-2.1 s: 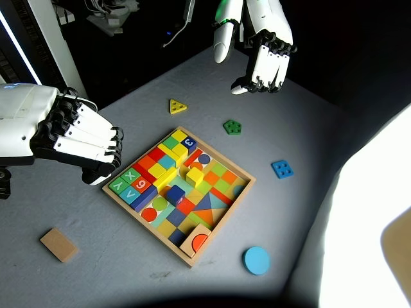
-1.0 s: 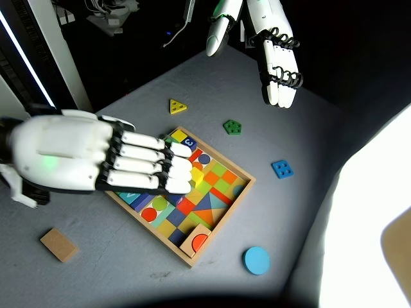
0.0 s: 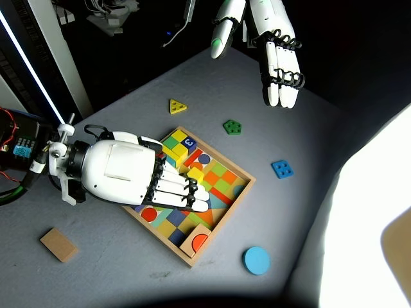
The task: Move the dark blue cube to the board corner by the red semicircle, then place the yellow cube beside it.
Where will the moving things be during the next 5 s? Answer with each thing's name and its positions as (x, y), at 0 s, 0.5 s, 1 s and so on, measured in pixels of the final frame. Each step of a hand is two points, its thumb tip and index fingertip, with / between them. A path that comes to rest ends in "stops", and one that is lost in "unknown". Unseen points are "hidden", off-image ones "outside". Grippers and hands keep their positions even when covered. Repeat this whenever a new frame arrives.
left robot hand: (163, 149)/(198, 187) (160, 150)/(195, 190) (158, 160)/(191, 201) (157, 174)/(187, 215) (156, 188)/(182, 230) (160, 194)/(186, 238) (162, 189)/(188, 236) (158, 186)/(183, 230) (157, 189)/(182, 232) (159, 189)/(185, 233) (156, 189)/(181, 231)

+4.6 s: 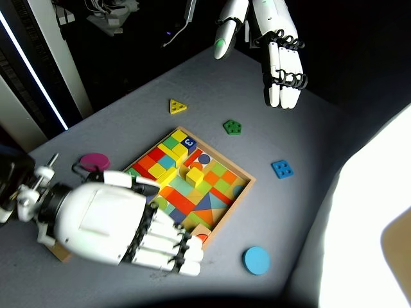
left robot hand: (160, 189)/(186, 234) (155, 189)/(180, 230) (157, 186)/(183, 229) (163, 173)/(190, 214) (170, 153)/(197, 189) (177, 133)/(205, 165) (175, 147)/(202, 181) (172, 162)/(199, 197) (168, 175)/(195, 212) (160, 178)/(188, 216) (139, 161)/(168, 204)

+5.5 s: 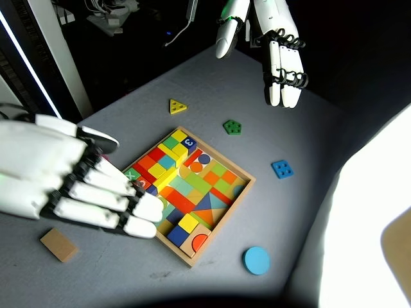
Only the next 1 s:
left robot hand: (118, 145)/(148, 193) (105, 120)/(136, 162) (106, 119)/(138, 157)

